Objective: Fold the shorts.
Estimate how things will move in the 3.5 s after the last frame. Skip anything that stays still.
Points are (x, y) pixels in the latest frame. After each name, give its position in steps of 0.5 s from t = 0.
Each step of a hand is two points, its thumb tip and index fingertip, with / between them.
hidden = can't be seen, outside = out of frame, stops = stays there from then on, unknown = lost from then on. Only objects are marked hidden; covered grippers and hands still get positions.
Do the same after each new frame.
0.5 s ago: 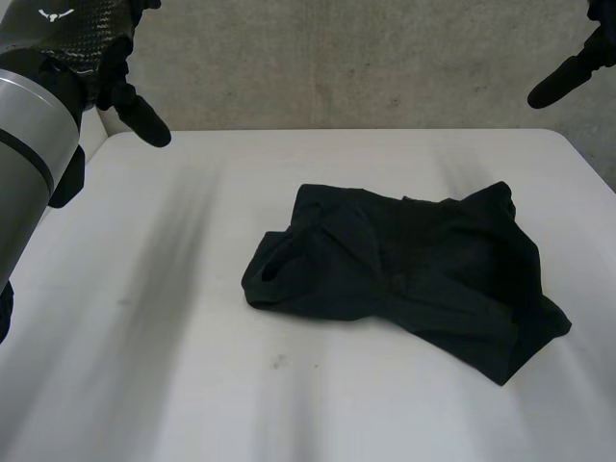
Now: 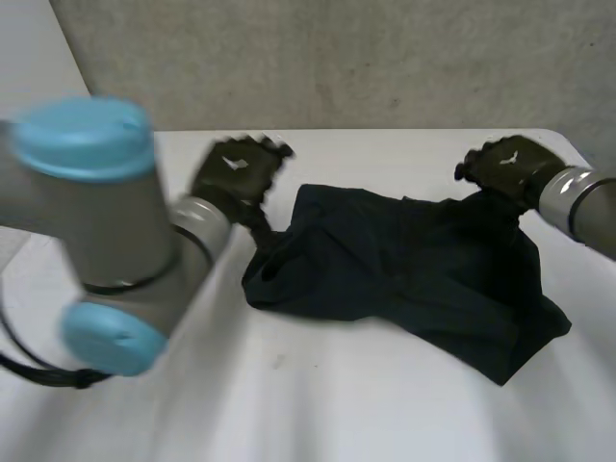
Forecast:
black shorts: (413, 268) (380, 284) (347, 301) (336, 300) (330, 295) (321, 286) (301, 256) (289, 238)
left robot hand: (269, 249)/(292, 154) (246, 213)/(260, 130) (222, 176)/(229, 107) (234, 204)/(232, 148) (254, 248)/(244, 206) (262, 276)/(249, 245) (223, 235)/(227, 211) (200, 210)/(214, 191)
right robot hand: (503, 239)/(458, 176) (429, 233)/(392, 184) (355, 228)/(325, 191) (352, 232)/(326, 197) (366, 239)/(343, 202) (378, 242)/(357, 204) (374, 232)/(358, 195) (372, 226)/(359, 190)

